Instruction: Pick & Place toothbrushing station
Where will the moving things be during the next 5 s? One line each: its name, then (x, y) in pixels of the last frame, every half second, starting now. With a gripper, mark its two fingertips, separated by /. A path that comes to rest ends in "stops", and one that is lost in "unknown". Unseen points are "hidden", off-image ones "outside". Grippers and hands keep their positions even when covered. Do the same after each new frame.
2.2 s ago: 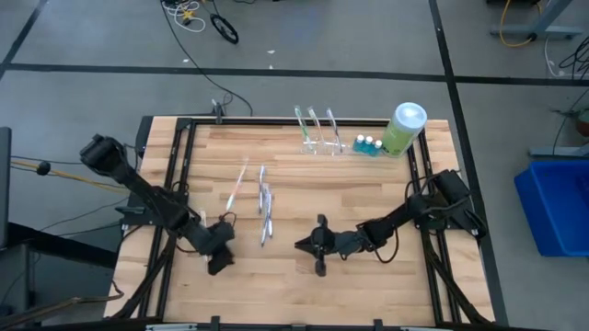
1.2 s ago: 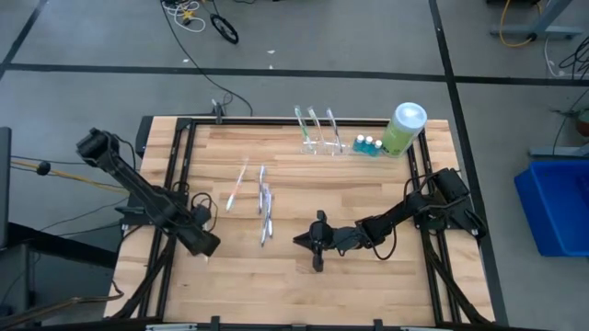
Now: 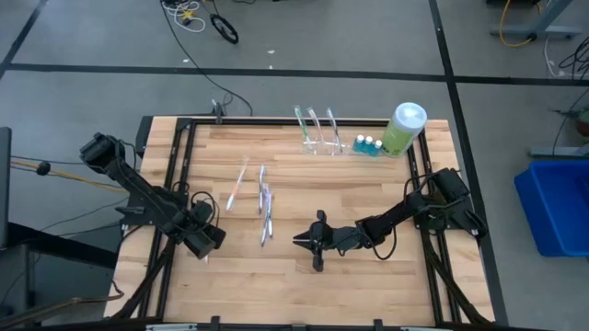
pale wrapped toothbrush: (204, 236) (204, 236) (204, 236) hidden hidden hidden (265, 238) (269, 248) (273, 259) (275, 261) (285, 249)
robot's left gripper: (203, 228)/(210, 232) (202, 228)/(210, 231) (202, 231)/(210, 233) (203, 234)/(210, 235) (213, 229)/(214, 229) (240, 219)/(241, 219) (279, 247)/(279, 247) (272, 265)/(271, 266) (273, 263)/(272, 264) (274, 262)/(272, 264) (282, 245)/(277, 252)
robot's right gripper: (293, 243)/(294, 238) (293, 241)/(294, 240) (293, 241)/(294, 240) (293, 241)/(294, 238) (293, 240)/(294, 239) (290, 232)/(291, 229) (287, 247)/(287, 235) (292, 252)/(290, 238) (276, 267)/(270, 249) (274, 264)/(274, 262) (277, 254)/(277, 253)

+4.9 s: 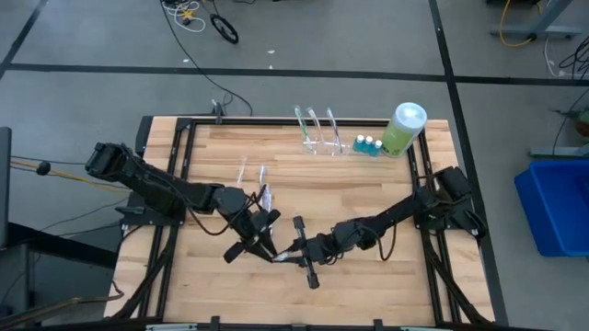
pale wrapped toothbrush: (275, 259) (311, 222) (316, 193) (319, 163) (321, 134) stops
robot's left gripper: (278, 255)/(275, 259) (277, 201)/(277, 214) (277, 203)/(280, 217) (282, 214)/(284, 228) (282, 214)/(285, 228) (282, 215)/(285, 228) (281, 213)/(284, 227) (252, 192)/(260, 203) (250, 180)/(258, 187) (258, 178)/(262, 181) (268, 179)/(268, 180)
robot's right gripper: (273, 261)/(273, 260) (305, 219)/(306, 218) (335, 149)/(336, 149) (327, 114)/(329, 114) (322, 124)/(324, 124) (321, 119)/(330, 118) (311, 144)/(321, 137) (314, 206)/(319, 200) (294, 219)/(297, 214) (290, 222)/(292, 218) (293, 221)/(294, 219)

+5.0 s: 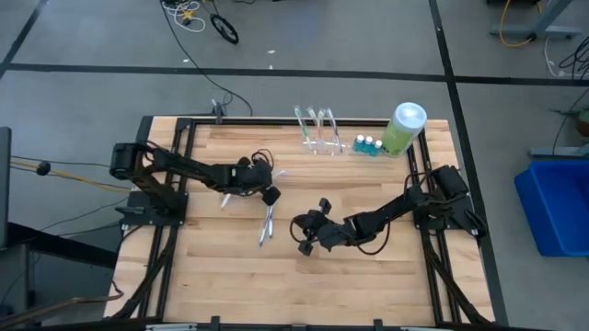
purple wrapped toothbrush: (264, 183) (290, 197) (301, 208) (301, 212) (313, 199) (342, 158) (343, 131) stops
robot's left gripper: (270, 179)/(270, 179) (299, 193)/(299, 193) (303, 206)/(303, 206) (302, 209)/(302, 209) (298, 209)/(298, 214) (285, 203)/(287, 212) (286, 207)/(288, 215) (286, 208)/(288, 216) (286, 208)/(288, 216) (286, 207)/(288, 216) (274, 201)/(277, 209)
robot's right gripper: (293, 221)/(294, 219) (298, 219)/(302, 213) (293, 220)/(296, 207) (292, 218)/(294, 212) (303, 213)/(304, 212) (338, 160)/(339, 160) (344, 126)/(345, 126) (339, 134)/(341, 133) (341, 134)/(348, 132) (325, 147)/(331, 142) (304, 203)/(306, 199)

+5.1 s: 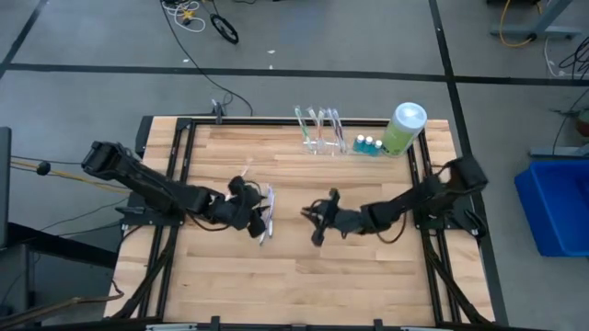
orange wrapped toothbrush: (237, 184) (237, 184) (237, 184) (236, 184) (235, 187) (257, 187) (282, 189) (293, 194) (294, 198) (292, 205) (295, 198)
robot's left gripper: (266, 198)/(270, 205) (233, 189)/(237, 196) (227, 181)/(232, 187) (234, 179)/(242, 185) (239, 183)/(240, 183) (261, 186)/(261, 186) (279, 187)/(279, 187) (294, 196)/(294, 196) (293, 198)/(293, 198) (293, 201)/(294, 206) (279, 190)/(282, 200)
robot's right gripper: (301, 212)/(303, 208) (292, 240)/(292, 239) (287, 240)/(287, 239) (288, 240)/(288, 238) (288, 239)/(288, 239) (294, 233)/(294, 231) (290, 213)/(293, 209) (280, 209)/(285, 197) (277, 202)/(280, 196) (280, 201)/(281, 200) (297, 215)/(298, 215)

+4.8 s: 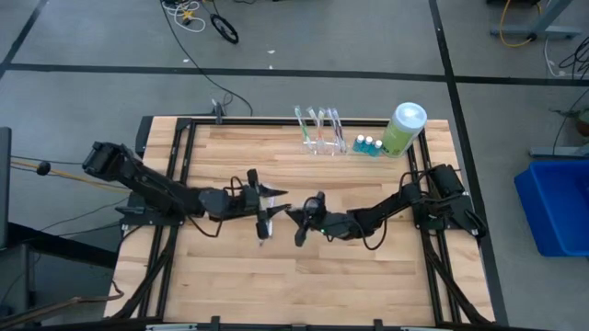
orange wrapped toothbrush: (289, 210) (303, 181) (318, 153) (329, 130) (324, 130) stops
robot's left gripper: (288, 193)/(290, 204) (273, 194)/(276, 203) (276, 201)/(279, 209) (278, 203)/(281, 211) (279, 204)/(282, 212) (279, 204)/(282, 212) (279, 204)/(282, 212) (278, 206)/(281, 213) (255, 205)/(259, 212) (252, 205)/(259, 213) (261, 212)/(267, 219)
robot's right gripper: (285, 210)/(286, 208) (320, 190)/(321, 189) (331, 136)/(333, 135) (326, 132)/(327, 131) (320, 138)/(323, 137) (319, 135)/(328, 130) (322, 124)/(332, 118) (303, 181)/(307, 174) (320, 221)/(322, 218) (325, 216)/(325, 215) (325, 215)/(325, 214)

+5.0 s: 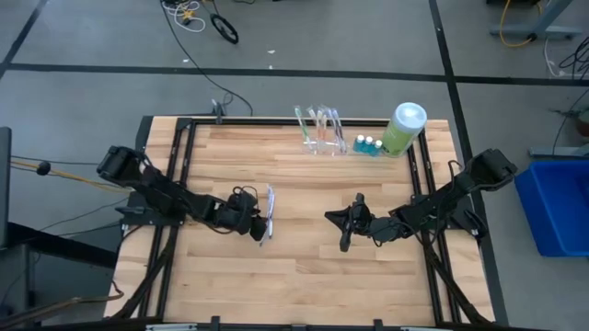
blue wrapped toothbrush: (267, 220) (267, 220) (271, 214) (280, 208) (288, 204) (289, 206) (290, 209) (303, 204) (337, 169) (348, 137) (341, 134)
robot's left gripper: (261, 212)/(267, 219) (267, 214)/(268, 216) (271, 212)/(271, 212) (283, 206)/(283, 206) (286, 203)/(286, 203) (287, 206)/(287, 206) (287, 208)/(287, 209) (282, 199)/(286, 211) (282, 206)/(287, 216) (286, 209)/(290, 219) (287, 210)/(290, 220)
robot's right gripper: (325, 215)/(325, 214) (325, 215)/(325, 213) (325, 215)/(326, 213) (308, 226)/(310, 221) (280, 223)/(287, 212) (278, 216)/(284, 203) (279, 209)/(281, 207) (288, 212)/(288, 211) (337, 156)/(338, 156) (341, 130)/(342, 129) (333, 137)/(335, 136)

